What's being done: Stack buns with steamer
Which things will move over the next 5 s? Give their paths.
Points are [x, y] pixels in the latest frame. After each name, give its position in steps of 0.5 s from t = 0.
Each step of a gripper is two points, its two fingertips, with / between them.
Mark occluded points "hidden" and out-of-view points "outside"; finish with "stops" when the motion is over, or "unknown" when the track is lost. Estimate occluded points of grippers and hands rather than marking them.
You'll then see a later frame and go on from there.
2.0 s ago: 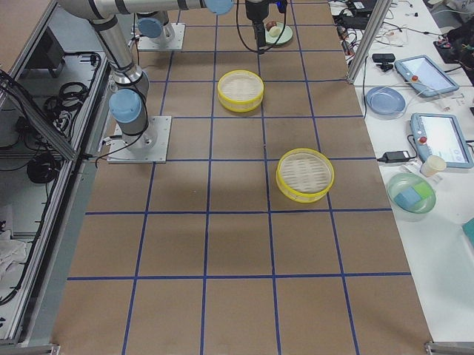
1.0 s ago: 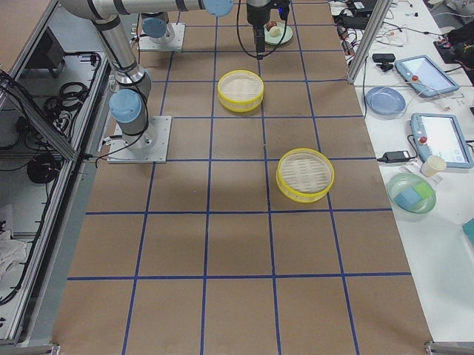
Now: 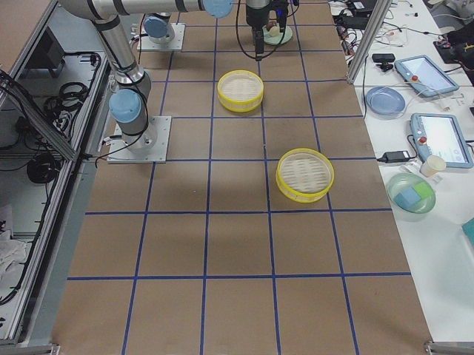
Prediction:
yellow steamer basket: [305, 175] [305, 175] [305, 175] [305, 175] [305, 175] [305, 175] [305, 175] [305, 175] [303, 176] [301, 177] [292, 176]
white bun: [275, 32] [275, 32] [275, 32] [275, 32] [276, 30] [262, 50] [248, 70] [235, 84] [229, 88] [226, 88] [225, 88]
robot's left gripper: [278, 25]/[281, 33] [276, 27]/[279, 36] [276, 32]/[277, 37] [276, 34]/[276, 34] [277, 30]/[277, 30] [267, 48]/[267, 48] [248, 69]/[248, 69] [242, 74]/[244, 76] [242, 65]/[245, 74] [261, 41]/[264, 49] [268, 14]/[270, 23]
robot's right gripper: [257, 46]/[259, 61] [257, 48]/[259, 62] [257, 48]/[259, 63] [257, 48]/[259, 63] [262, 57]/[265, 72] [276, 102]/[283, 119] [286, 152]/[294, 171] [290, 176]/[298, 195] [293, 184]/[300, 203] [295, 191]/[298, 201] [296, 196]/[297, 198]

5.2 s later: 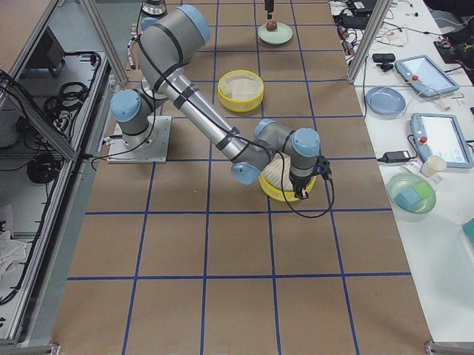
yellow steamer basket: [287, 175] [276, 142] [267, 116] [257, 92] [248, 77] [241, 80] stops
robot's left gripper: [266, 12]/[269, 20] [267, 14]/[270, 23] [269, 22]/[272, 31] [268, 27]/[271, 35] [268, 27]/[271, 34] [270, 26]/[272, 32] [270, 28]/[272, 33] [272, 28]/[272, 30] [274, 23]/[275, 24] [269, 20]/[269, 21] [261, 22]/[261, 23]
robot's right gripper: [295, 192]/[296, 194] [284, 163]/[284, 165] [266, 118]/[266, 119] [256, 89]/[256, 90] [249, 90]/[250, 91] [247, 91]/[247, 92] [246, 92]/[246, 93] [245, 93]/[246, 94] [247, 94]/[247, 95] [247, 95]/[248, 96] [246, 92]/[249, 99]

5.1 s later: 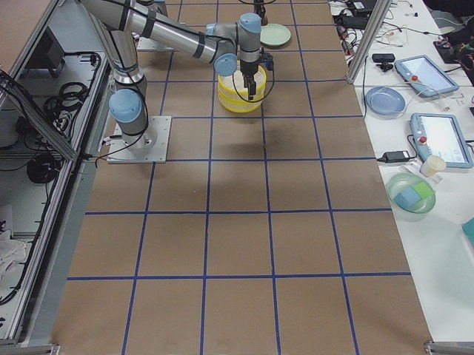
brown bun: [262, 21] [253, 34] [246, 47] [242, 60] [239, 71] stops
robot's left gripper: [260, 23]/[260, 24] [252, 34]/[252, 35] [245, 48]/[246, 49] [241, 63]/[242, 64] [237, 64]/[242, 71] [238, 58]/[244, 67] [250, 34]/[255, 43] [254, 5]/[258, 14] outside outside outside
robot's right gripper: [247, 90]/[250, 99] [258, 71]/[262, 84] [266, 49]/[271, 61] [268, 45]/[270, 58] stops

